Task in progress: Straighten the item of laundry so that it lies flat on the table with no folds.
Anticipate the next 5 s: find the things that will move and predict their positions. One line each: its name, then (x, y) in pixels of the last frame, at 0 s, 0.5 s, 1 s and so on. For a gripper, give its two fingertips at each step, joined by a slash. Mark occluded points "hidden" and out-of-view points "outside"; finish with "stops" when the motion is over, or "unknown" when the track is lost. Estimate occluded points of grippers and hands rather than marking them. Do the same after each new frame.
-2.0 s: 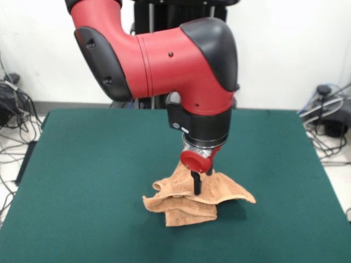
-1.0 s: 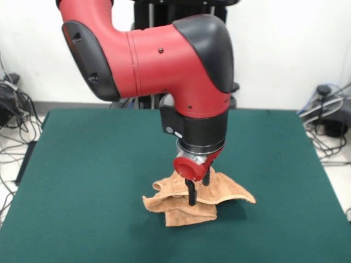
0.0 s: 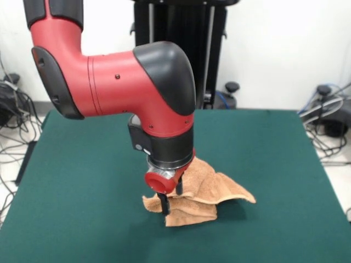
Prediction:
gripper: (180, 194)/(172, 210) (183, 194)/(175, 209) (182, 193)/(175, 208) (170, 189)/(162, 203) (167, 183)/(160, 198) (175, 183)/(169, 198) (171, 184)/(166, 195) (168, 189)/(168, 189) (168, 189)/(168, 189) (166, 187)/(166, 187) (166, 173)/(166, 173)

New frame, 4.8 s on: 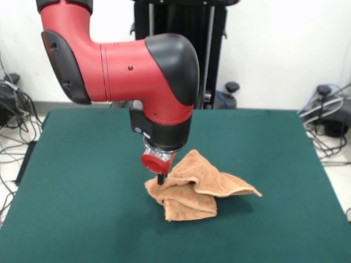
orange towel: (195, 188) (195, 185) (195, 183) (188, 176) (188, 163) (186, 137) (185, 78) (178, 66) (177, 76) (172, 84) (171, 87)
gripper: (165, 177)/(165, 177) (168, 161)/(168, 161) (175, 141)/(175, 141) (182, 115)/(182, 115) (189, 86)/(189, 86) (198, 33)/(198, 33) outside outside outside outside outside

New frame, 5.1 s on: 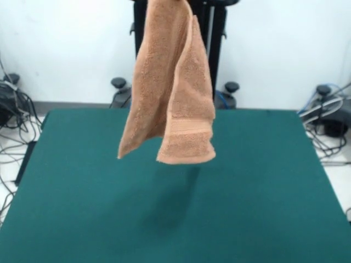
orange towel: (171, 88) (139, 96) (125, 93) (111, 93) (129, 210) (132, 225) stops
gripper: outside (161, 6)/(161, 6) (135, 3)/(135, 3) outside outside outside outside outside (160, 10)/(160, 10) (154, 15)/(154, 15) (151, 38)/(151, 38)

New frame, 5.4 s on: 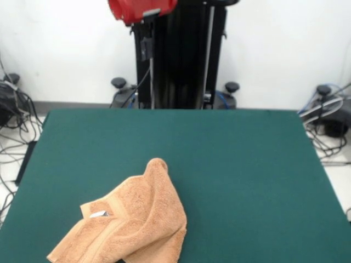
gripper: (149, 57)/(149, 57) (151, 74)/(151, 74) (139, 81)/(139, 81) (119, 87)/(119, 87) (97, 92)/(97, 92) (95, 104)/(95, 104) (122, 113)/(122, 113) (131, 118)/(131, 118) (139, 124)/(139, 124) (149, 134)/(149, 134) (152, 140)/(152, 140)

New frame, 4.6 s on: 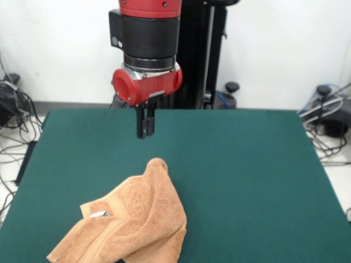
gripper: (149, 134)/(149, 134) (152, 141)/(152, 141) (153, 148)/(153, 148) (158, 153)/(158, 153) (160, 154)/(160, 154) (164, 152)/(156, 156) (167, 150)/(153, 158) (169, 152)/(156, 159) (154, 161)/(138, 165) (138, 167)/(120, 168) (139, 176)/(122, 178)

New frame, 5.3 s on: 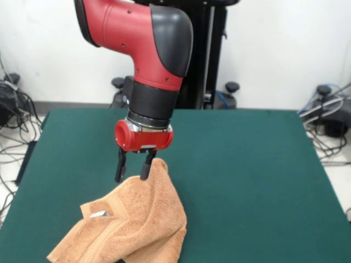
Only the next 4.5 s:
gripper: (143, 179)/(127, 182) (147, 181)/(131, 183) (165, 182)/(150, 185) (172, 178)/(158, 182) (173, 179)/(159, 182) (173, 181)/(159, 184) stops

